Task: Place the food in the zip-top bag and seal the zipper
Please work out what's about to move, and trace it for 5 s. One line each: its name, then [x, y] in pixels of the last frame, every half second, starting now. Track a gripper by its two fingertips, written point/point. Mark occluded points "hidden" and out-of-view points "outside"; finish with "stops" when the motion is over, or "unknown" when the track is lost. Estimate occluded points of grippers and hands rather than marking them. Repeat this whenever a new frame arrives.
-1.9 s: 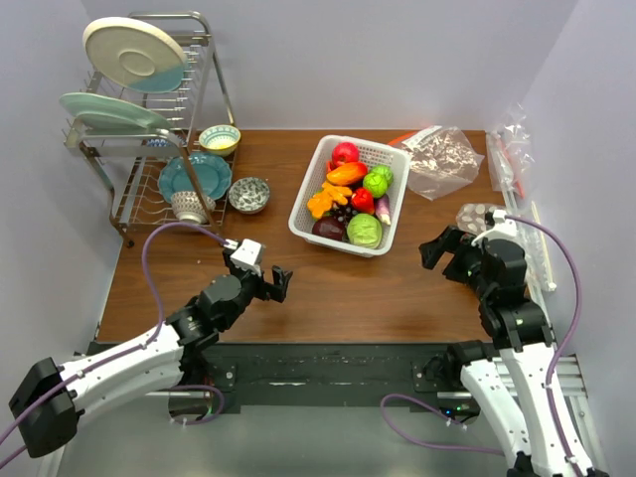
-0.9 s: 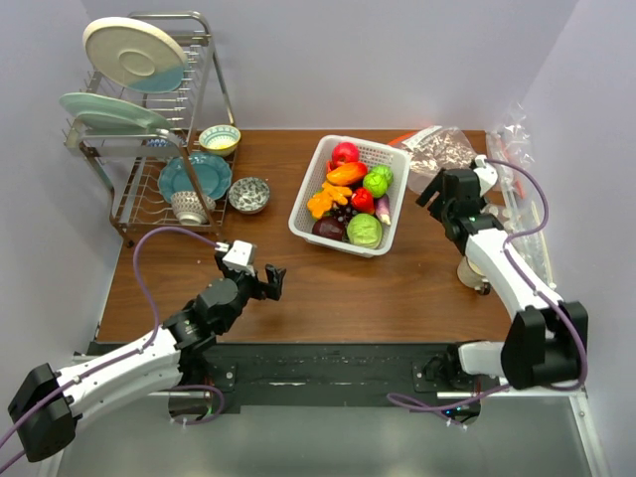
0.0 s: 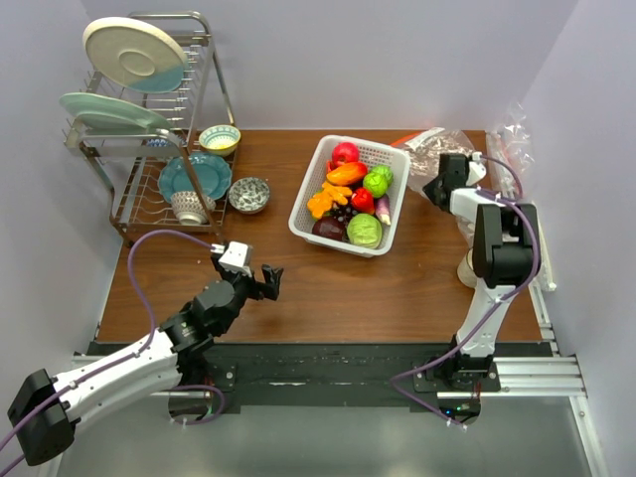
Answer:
clear zip-top bag with orange zipper: [437, 163] [469, 153] [401, 193] [342, 220] [322, 263] [306, 300] stops
robot's left gripper: [248, 258]/[280, 267] [248, 258]/[280, 267] [260, 253]/[290, 261] [249, 252]/[279, 257] [253, 259]/[284, 266] [271, 264]/[301, 275] [288, 266]/[320, 280] [254, 261]/[284, 261] [218, 235]/[252, 230] [195, 232]/[232, 228] [203, 243]/[240, 241]
robot's right gripper: [431, 191]/[431, 191] [469, 156]/[469, 156] [402, 190]/[402, 190] [368, 219]/[368, 219] [398, 240]/[426, 245] [381, 258]/[404, 260] [387, 254]/[411, 255] [347, 277]/[365, 274] [288, 309]/[315, 298] [272, 305]/[296, 295] [289, 308]/[289, 308]

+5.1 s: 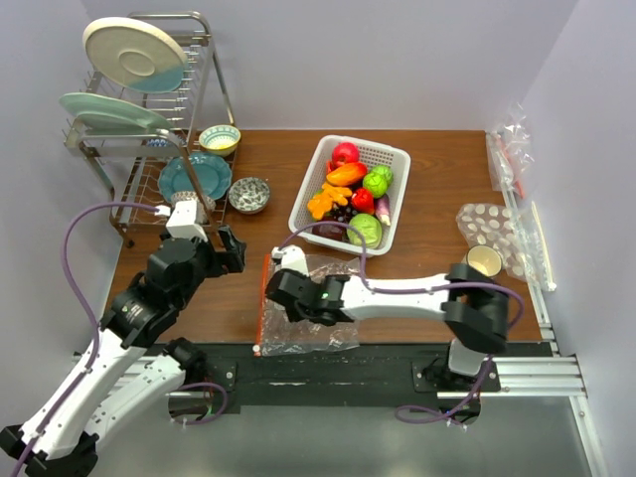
clear zip-top bag with orange zipper: [309, 304] [309, 304] [309, 304] [312, 302] [324, 293] [347, 285] [348, 286] [344, 287] [283, 273] [260, 283] [268, 285]
robot's left gripper: [207, 245]/[243, 243] [199, 238]/[237, 236] [177, 225]/[218, 221] [178, 227]/[219, 224] [208, 231]/[245, 233] [275, 245]/[300, 255] [298, 264]/[317, 270] [313, 275]/[314, 276] [269, 244]/[269, 244] [260, 269]/[260, 269] [285, 272]/[285, 272]
robot's right gripper: [292, 305]/[292, 305] [270, 310]/[293, 300] [252, 304]/[269, 297] [264, 305]/[264, 305] [290, 281]/[290, 281] [330, 271]/[330, 271] [334, 274]/[334, 274] [333, 277]/[333, 277] [291, 289]/[291, 289] [284, 283]/[284, 283] [312, 287]/[321, 285]

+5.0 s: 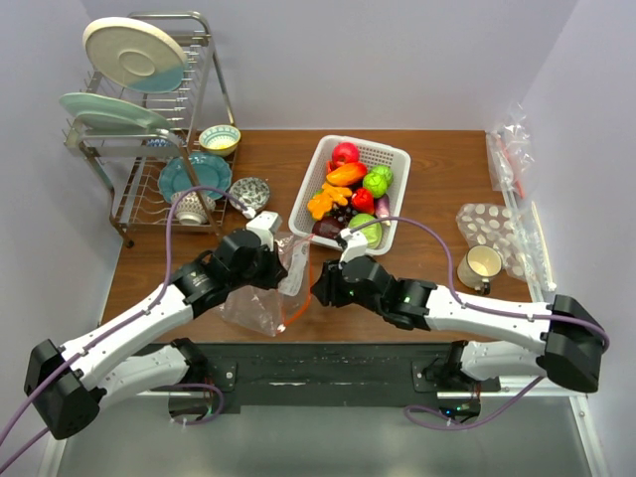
pale green cabbage: [364, 231] [364, 231] [364, 231] [364, 231] [364, 231] [364, 231] [361, 222] [343, 232] [316, 264] [314, 266] [321, 265]
robot's left gripper: [286, 272]/[286, 272] [286, 273]/[286, 273] [282, 262]/[282, 262] [285, 267]/[285, 267] [284, 268]/[284, 268] [283, 268]/[283, 268] [283, 268]/[283, 268] [284, 268]/[284, 268] [291, 264]/[291, 264] [294, 262]/[294, 262] [302, 254]/[302, 254]
robot's right gripper: [312, 289]/[323, 286] [306, 296]/[322, 290] [317, 289]/[336, 283] [346, 238]/[381, 234] [341, 231]/[376, 225] [352, 228]/[377, 224] [355, 209]/[378, 207] [340, 245]/[355, 239] [318, 265]/[327, 264] [318, 261]/[328, 260] [324, 261]/[335, 262]

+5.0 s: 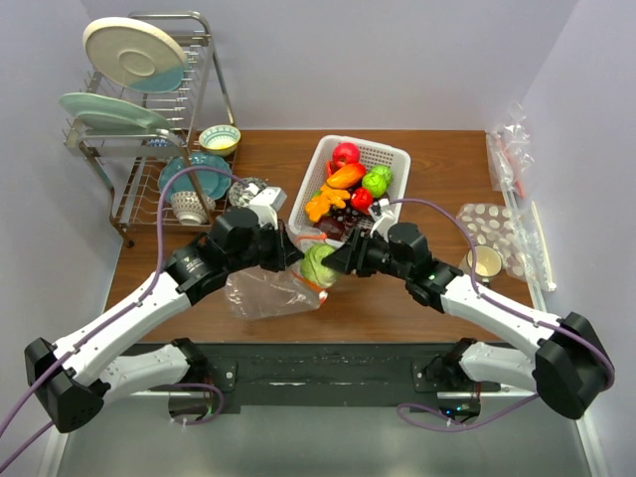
clear zip-top bag with orange zipper: [277, 279] [287, 274] [302, 279] [294, 280] [294, 279] [290, 277] [283, 267] stops
pale green cabbage: [321, 265] [315, 273] [303, 281] [274, 285] [274, 285] [272, 287] stops
red bell pepper: [363, 201] [363, 201] [363, 201] [363, 201] [363, 201] [363, 201] hidden [364, 204] hidden hidden [339, 215]
robot's left gripper: [302, 254]/[302, 254] [312, 257]/[312, 257] [311, 256]/[311, 256] [306, 262]/[306, 262] [305, 262]/[305, 262] [298, 260]/[298, 260] [274, 242]/[274, 242] stops
robot's right gripper: [324, 261]/[335, 261] [318, 264]/[329, 265] [310, 267]/[330, 265] [339, 271]/[363, 266] [338, 282]/[361, 278] [348, 261]/[371, 258] [346, 215]/[377, 209] [353, 204]/[381, 197] [357, 204]/[372, 200] [354, 202]/[371, 197] [338, 229]/[346, 217]

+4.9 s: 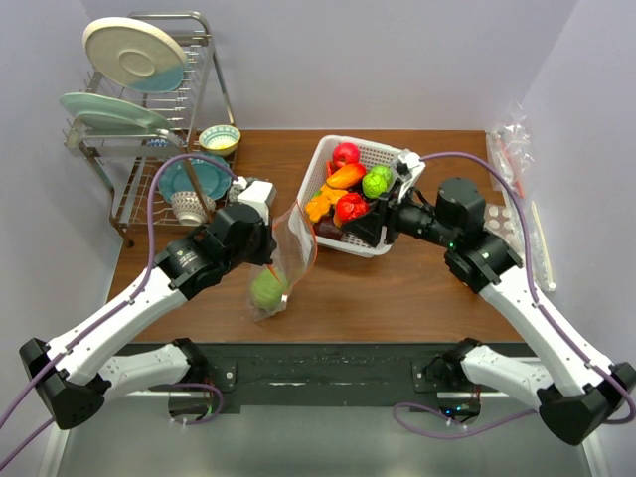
red bell pepper: [351, 210] [306, 231] [283, 263] [270, 266] stops
orange ginger root: [326, 202] [326, 202] [326, 202] [326, 202] [326, 202] [326, 202] [324, 200] [330, 189] [341, 184] [333, 216] [312, 236]
robot's right gripper: [344, 224]/[354, 214] [303, 246]/[309, 234] [297, 236]/[320, 217] [321, 208]/[352, 204] [305, 204]/[331, 210] [307, 200]/[332, 211] [311, 203]/[328, 213] [322, 187]/[329, 191] [337, 188]/[344, 187] [330, 230]/[335, 227] [301, 252]/[306, 251]

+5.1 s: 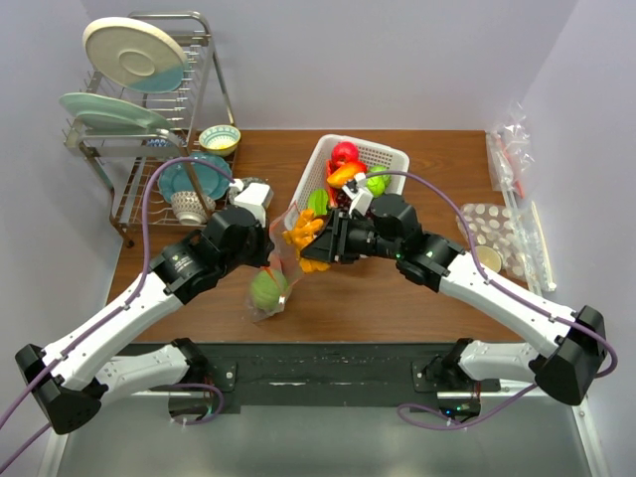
orange ginger root: [307, 241] [291, 258] [286, 263] stops
bright green round fruit: [373, 185] [373, 185] hidden hidden [373, 185] [373, 185] [372, 184] [367, 180] [348, 188] [322, 226] [297, 265]
robot's right gripper: [303, 252]/[309, 252] [294, 231]/[314, 238] [315, 217]/[344, 219] [348, 196]/[385, 196] [360, 191]/[394, 186] [363, 186]/[395, 182] [362, 186]/[383, 183] [363, 175]/[384, 172] [340, 186]/[354, 184] [301, 228]/[310, 221] [290, 235]/[305, 226]

